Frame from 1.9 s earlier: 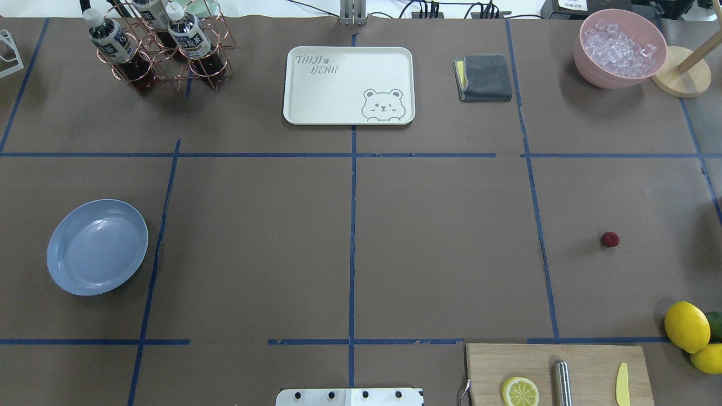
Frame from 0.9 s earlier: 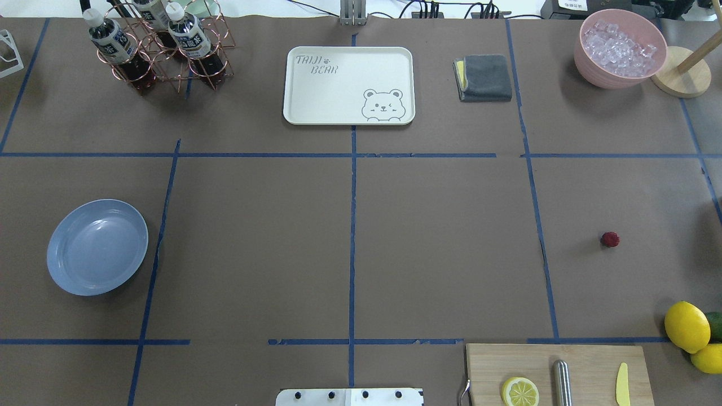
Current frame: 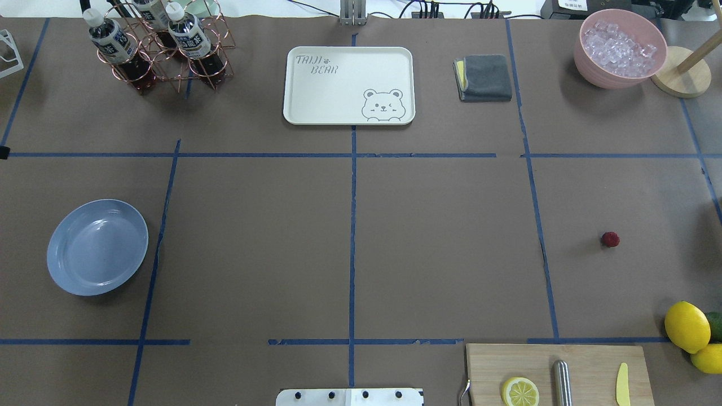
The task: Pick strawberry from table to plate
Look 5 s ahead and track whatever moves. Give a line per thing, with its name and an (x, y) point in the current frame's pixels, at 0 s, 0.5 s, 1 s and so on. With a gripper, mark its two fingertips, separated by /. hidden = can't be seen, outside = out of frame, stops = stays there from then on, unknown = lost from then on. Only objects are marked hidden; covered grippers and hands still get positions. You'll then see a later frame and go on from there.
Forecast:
blue plate: (97, 247) (97, 247) (97, 247) (97, 247) (100, 251) (116, 252) (174, 219) (261, 200) (320, 229) (344, 255) (350, 259)
robot's left gripper: outside/(12, 155) (35, 203)/(65, 208) (52, 237)/(73, 238) (47, 244)/(68, 245) (59, 247)/(66, 247) (72, 245)/(73, 245) (124, 216)/(126, 216) (216, 189)/(218, 189) (286, 227)/(287, 227) (300, 252)/(301, 252) (307, 253)/(308, 253)

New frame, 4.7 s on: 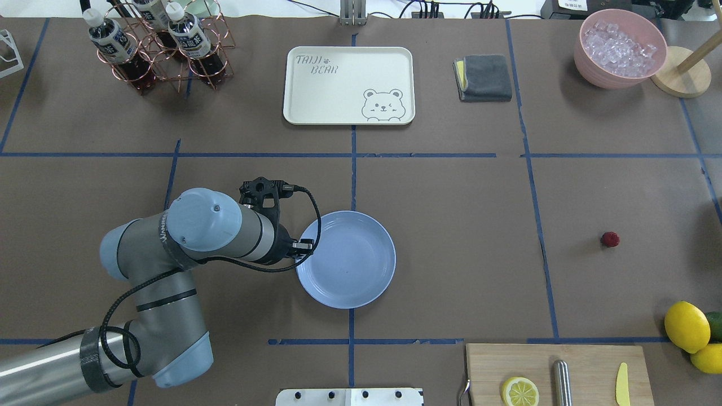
blue plate: (346, 259) (351, 258) (348, 242) (347, 236) (354, 235) stops
robot's left gripper: (302, 253)/(303, 253) (308, 252)/(310, 252) (304, 239)/(306, 239) (304, 230)/(305, 230) (310, 230)/(311, 230) (290, 222)/(312, 223) (188, 145)/(231, 156) outside/(21, 82) outside outside outside
robot's right gripper: outside outside outside outside outside outside outside outside outside (643, 177)/(685, 172) (574, 207)/(616, 206)

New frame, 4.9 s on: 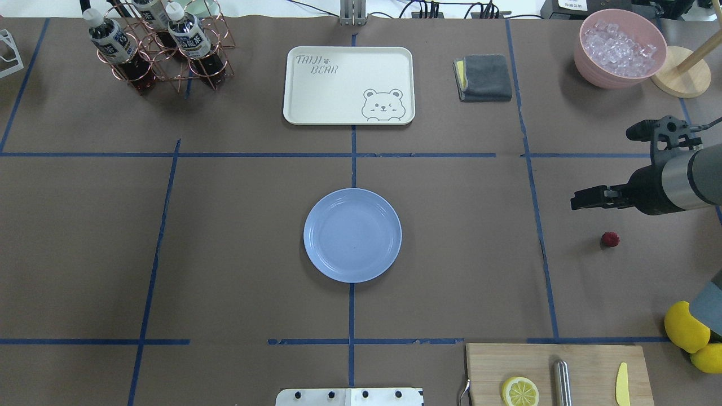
red strawberry: (609, 239) (609, 239) (609, 239) (609, 239) (609, 239) (609, 239) (609, 239) (609, 239) (609, 239) (565, 223) (489, 209)
robot's right gripper: (574, 205)/(616, 203) (598, 225)/(640, 219) (600, 230)/(641, 223) (595, 239)/(635, 231) (593, 236)/(631, 229) (587, 232)/(623, 225) (590, 232)/(620, 227) (591, 234)/(620, 229) (591, 236)/(618, 231) (576, 224)/(588, 222) (463, 194)/(477, 194)

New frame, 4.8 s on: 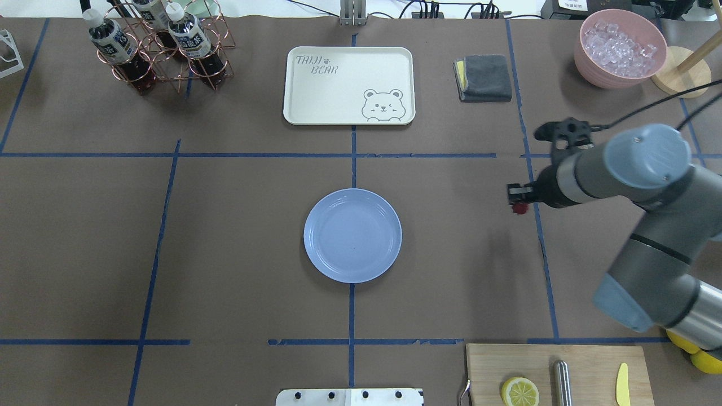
red strawberry: (519, 206) (443, 214) (368, 221) (344, 234) (347, 239) (349, 238) (354, 236) stops
robot's right gripper: (513, 202)/(526, 201) (400, 193)/(415, 195) (343, 208)/(356, 211) (336, 230)/(349, 232) (341, 233)/(353, 235) (341, 232)/(355, 234) (349, 231)/(362, 233) (345, 228)/(364, 230) (352, 189)/(395, 193) (486, 120)/(530, 113) (676, 120)/(720, 108)

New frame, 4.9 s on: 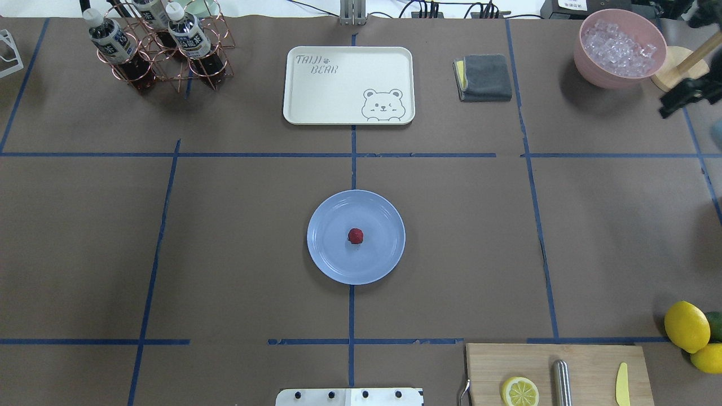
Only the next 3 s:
robot's right gripper: (656, 115)/(700, 103) outside outside stops

